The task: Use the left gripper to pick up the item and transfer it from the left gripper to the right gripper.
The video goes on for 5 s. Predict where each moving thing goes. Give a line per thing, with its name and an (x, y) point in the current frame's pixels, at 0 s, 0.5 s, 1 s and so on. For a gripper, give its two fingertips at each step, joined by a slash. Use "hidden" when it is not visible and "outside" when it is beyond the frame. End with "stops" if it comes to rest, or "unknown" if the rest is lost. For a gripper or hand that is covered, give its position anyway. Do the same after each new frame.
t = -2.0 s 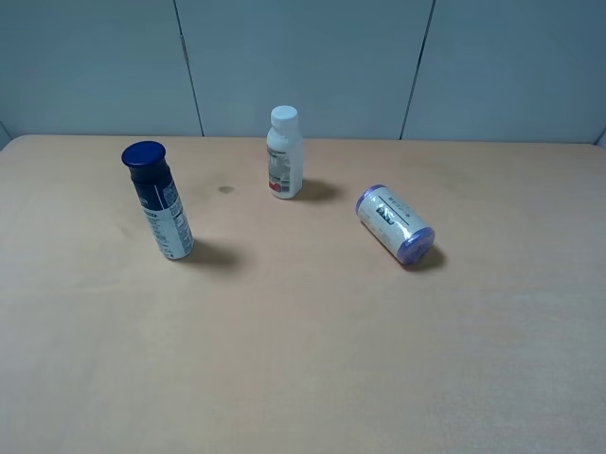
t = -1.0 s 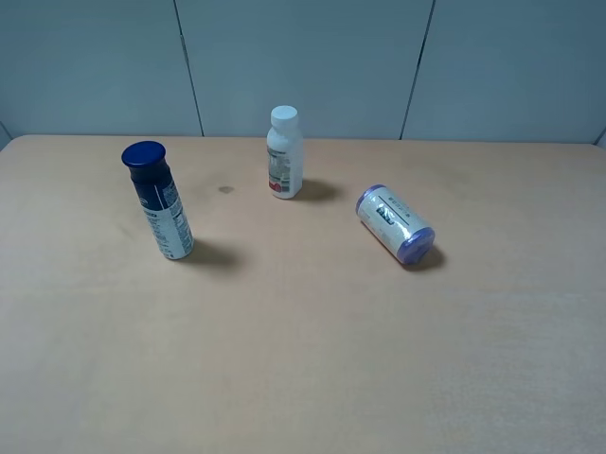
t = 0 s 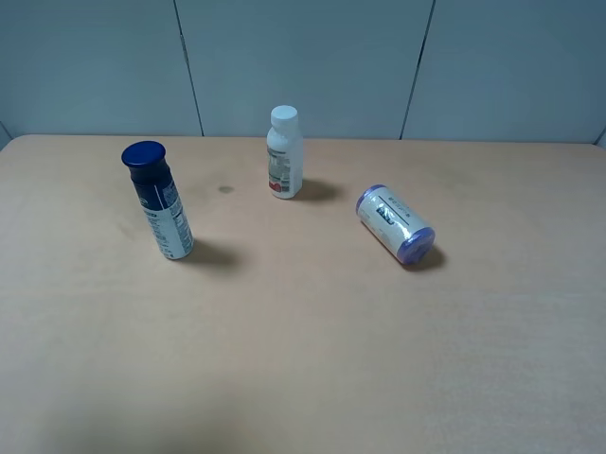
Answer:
blue-capped bottle with white label: (159, 201) (159, 201) (159, 201) (159, 201) (159, 201) (159, 201) (159, 195) (175, 160) (247, 162) (320, 164) (343, 200)
left gripper: outside outside outside (100, 172)/(174, 191) (118, 179)/(185, 198) (128, 183)/(182, 198) (138, 179)/(172, 187) (149, 143)/(187, 149) (220, 145)/(258, 143) (290, 146)/(329, 137) (313, 184)/(349, 170)

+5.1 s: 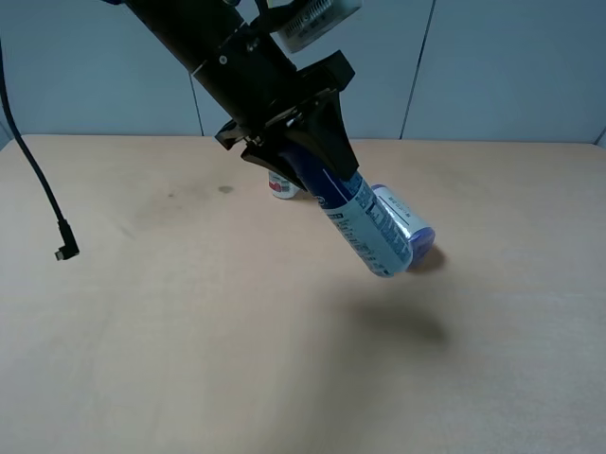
blue-capped bottle with white label: (346, 206) (352, 211) (357, 208) (356, 208) (359, 206) (369, 196) (380, 186) (382, 185) (388, 187) stops
left gripper: (315, 191)/(351, 176) (321, 198)/(357, 183) (325, 196)/(362, 181) (325, 196)/(362, 181) (327, 194)/(364, 178) (337, 187)/(375, 167) (347, 179)/(386, 157) (349, 177)/(389, 154) (348, 167)/(402, 135) (345, 166)/(421, 118) (338, 158)/(423, 103)
right gripper: outside outside outside (469, 251)/(528, 182) (383, 246)/(437, 181) (374, 244)/(428, 180) (365, 242)/(419, 178) (374, 230)/(411, 185) stops

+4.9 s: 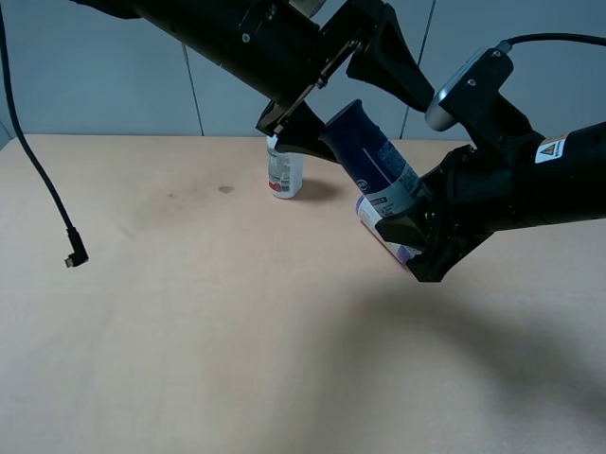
blue-capped bottle with white label: (390, 185) (390, 185) (390, 185) (390, 185) (390, 184) (390, 184) (390, 184) (391, 184) (391, 184) (392, 182) (402, 169)
left gripper: (342, 159)/(430, 106) (326, 154)/(402, 95) (303, 125)/(376, 67) (170, 54)/(238, 18) (77, 109)/(63, 93) outside outside outside outside outside outside
right gripper: (378, 231)/(410, 188) (378, 231)/(410, 188) (378, 231)/(410, 188) (377, 231)/(410, 188) (377, 231)/(410, 188) (377, 231)/(410, 188) (377, 231)/(410, 188) (377, 231)/(410, 188) (377, 231)/(410, 188) (377, 229)/(410, 187) (382, 213)/(416, 177)

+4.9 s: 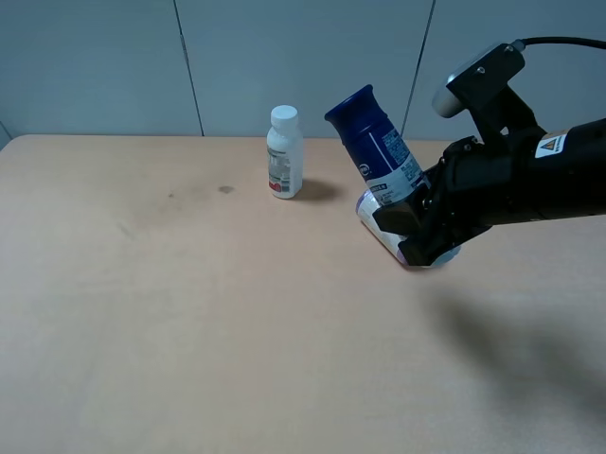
blue-capped bottle with white label: (394, 176) (442, 133) (461, 160) (480, 186) (491, 213) (485, 224) (483, 228) stops
right gripper: (376, 221)/(410, 183) (415, 174)/(446, 148) (437, 194)/(470, 173) (459, 214)/(494, 198) (473, 235)/(509, 222) (468, 246)/(506, 234) (462, 244)/(510, 234) (458, 242)/(514, 234) (467, 214)/(527, 207) outside outside

